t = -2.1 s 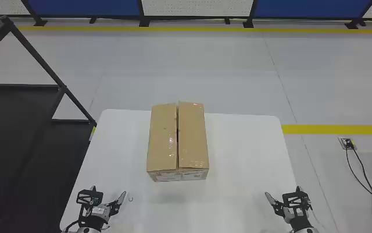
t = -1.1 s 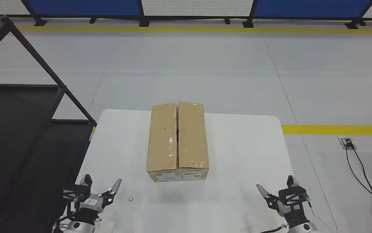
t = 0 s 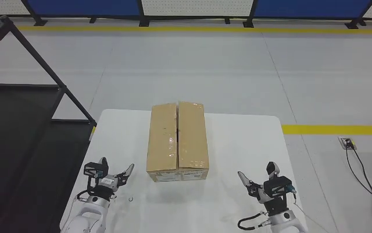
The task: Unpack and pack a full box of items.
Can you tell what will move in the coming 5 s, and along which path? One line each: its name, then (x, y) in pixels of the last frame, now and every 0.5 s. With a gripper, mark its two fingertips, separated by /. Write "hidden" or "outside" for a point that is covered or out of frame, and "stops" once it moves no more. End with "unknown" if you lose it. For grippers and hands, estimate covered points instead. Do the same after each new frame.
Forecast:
brown cardboard box: (178, 143) (178, 143) (179, 143) (181, 145) (182, 145) (182, 146) (181, 148) (180, 150) (181, 154) (182, 158) (183, 162)
robot's left gripper: (101, 159)/(135, 166) (112, 158)/(144, 167) (123, 158)/(154, 168) (132, 161)/(162, 173) (135, 163)/(165, 176) (121, 161)/(153, 169) (105, 157)/(138, 161) (100, 154)/(133, 158) (99, 154)/(132, 156) (97, 155)/(130, 157) (99, 157)/(132, 160)
robot's right gripper: (236, 174)/(272, 163) (221, 179)/(257, 162) (210, 183)/(245, 162) (194, 178)/(224, 156) (192, 170)/(218, 151) (195, 158)/(207, 148) (198, 152)/(199, 152) (202, 155)/(202, 155) (206, 160)/(206, 159) (210, 166)/(210, 166) (208, 174)/(215, 163)

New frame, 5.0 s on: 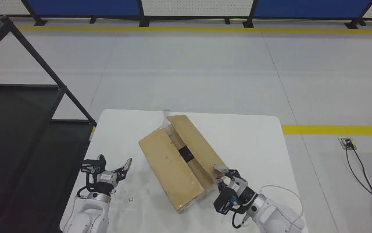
brown cardboard box: (183, 162) (183, 162) (183, 162) (184, 161) (185, 160) (187, 158) (191, 155) (191, 155) (193, 156) (195, 157) (196, 157)
clear tape strip: (166, 118) (166, 118) (166, 118) (166, 118) (165, 118) (164, 118) (163, 119) (162, 119) (159, 123) (156, 126) (155, 129)
robot's left gripper: (99, 157)/(132, 160) (98, 146)/(131, 148) (98, 145)/(131, 147) (98, 146)/(130, 146) (98, 146)/(130, 146) (99, 146)/(132, 147) (106, 141)/(138, 145) (119, 141)/(149, 151) (125, 144)/(154, 158) (130, 149)/(158, 166) (109, 148)/(141, 157)
robot's right gripper: (208, 174)/(215, 163) (204, 221)/(224, 181) (185, 230)/(200, 190) (161, 221)/(167, 194) (171, 211)/(174, 187) (187, 204)/(197, 179) (202, 194)/(218, 169) (200, 213)/(226, 173) (201, 209)/(228, 171) (202, 206)/(230, 168) (202, 206)/(230, 167)

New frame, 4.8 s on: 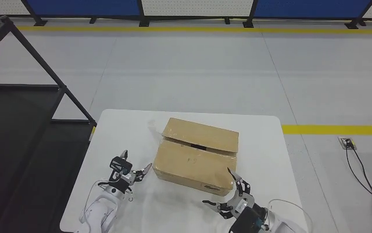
clear tape strip: (155, 129) (155, 129) (155, 129) (155, 129) (155, 128) (149, 125) (146, 129) (143, 135) (141, 143) (141, 149) (143, 152)
robot's left gripper: (123, 150)/(152, 166) (105, 148)/(137, 155) (121, 134)/(149, 147) (136, 126)/(161, 142) (135, 120)/(161, 135) (119, 116)/(150, 125) (108, 120)/(140, 125) (99, 130)/(133, 133) (92, 144)/(128, 145) (87, 154)/(122, 156) (88, 159)/(122, 161)
robot's right gripper: (202, 205)/(230, 167) (201, 209)/(228, 169) (204, 208)/(234, 169) (212, 215)/(245, 177) (210, 217)/(241, 179) (207, 216)/(237, 176) (207, 215)/(236, 175) (206, 213)/(234, 173) (203, 212)/(229, 171) (201, 212)/(226, 169) (197, 211)/(221, 168)

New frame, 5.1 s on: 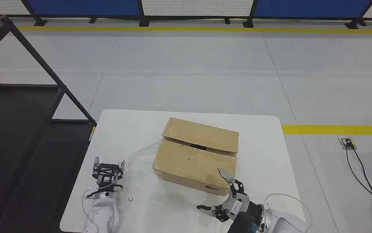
clear tape strip: (144, 153) (146, 150) (146, 143) (145, 135) (144, 137) (143, 140) (143, 147) (145, 153) stops
robot's left gripper: (92, 159)/(125, 162) (113, 146)/(141, 159) (120, 133)/(145, 149) (105, 127)/(136, 134) (104, 132)/(135, 137) (126, 139)/(153, 154) (136, 146)/(162, 166) (135, 149)/(162, 168) (117, 146)/(148, 161) (107, 149)/(140, 163) (103, 148)/(137, 160)
robot's right gripper: (197, 211)/(220, 168) (197, 212)/(221, 169) (201, 214)/(227, 172) (202, 214)/(229, 173) (200, 213)/(225, 170) (205, 204)/(231, 164) (209, 195)/(235, 158) (214, 200)/(237, 159) (222, 188)/(245, 154) (231, 169)/(246, 148) (233, 167)/(243, 151)

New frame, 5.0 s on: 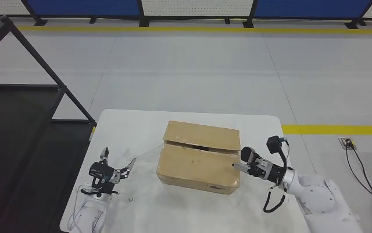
brown cardboard box: (199, 158) (199, 158) (199, 161) (198, 166) (198, 166) (198, 166) (198, 166) (198, 166) (198, 166) (198, 163) (198, 161)
robot's left gripper: (103, 148)/(137, 160) (102, 147)/(136, 160) (114, 151)/(146, 172) (130, 159)/(156, 188) (134, 161)/(159, 189) stops
robot's right gripper: (233, 167)/(243, 151) (233, 179)/(234, 162) (232, 212)/(226, 183) (233, 227)/(227, 195) (236, 216)/(227, 188) (235, 216)/(226, 189) (236, 163)/(227, 168) (235, 145)/(228, 161) (228, 132)/(224, 150) (230, 105)/(225, 125) (228, 96)/(223, 119)

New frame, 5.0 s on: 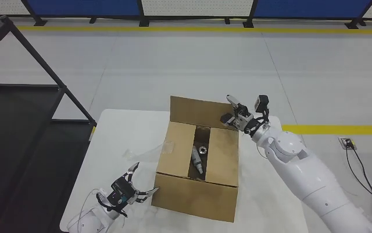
brown cardboard box: (198, 161) (198, 162) (198, 164) (198, 163) (196, 163) (190, 163) stops
small grey bottle: (196, 159) (196, 159) (196, 159) (196, 159) (194, 160) (183, 167) (178, 169) stops
shiny metal ring: (203, 150) (203, 150) (203, 150) (203, 150) (201, 151) (195, 151) stops
robot's left gripper: (135, 161)/(159, 189) (130, 162)/(156, 189) (135, 163)/(160, 191) (126, 159)/(154, 187) (107, 155)/(139, 177) (94, 155)/(128, 174) (84, 161)/(119, 174) (107, 161)/(137, 178) (121, 150)/(148, 167) (109, 150)/(139, 163) (108, 156)/(137, 171)
robot's right gripper: (228, 96)/(223, 119) (226, 92)/(227, 118) (226, 98)/(228, 123) (247, 100)/(239, 122) (243, 112)/(237, 133) (237, 103)/(231, 124) (198, 125)/(206, 142) (180, 133)/(193, 148) (173, 135)/(187, 149) (171, 132)/(182, 146) (165, 126)/(174, 141)

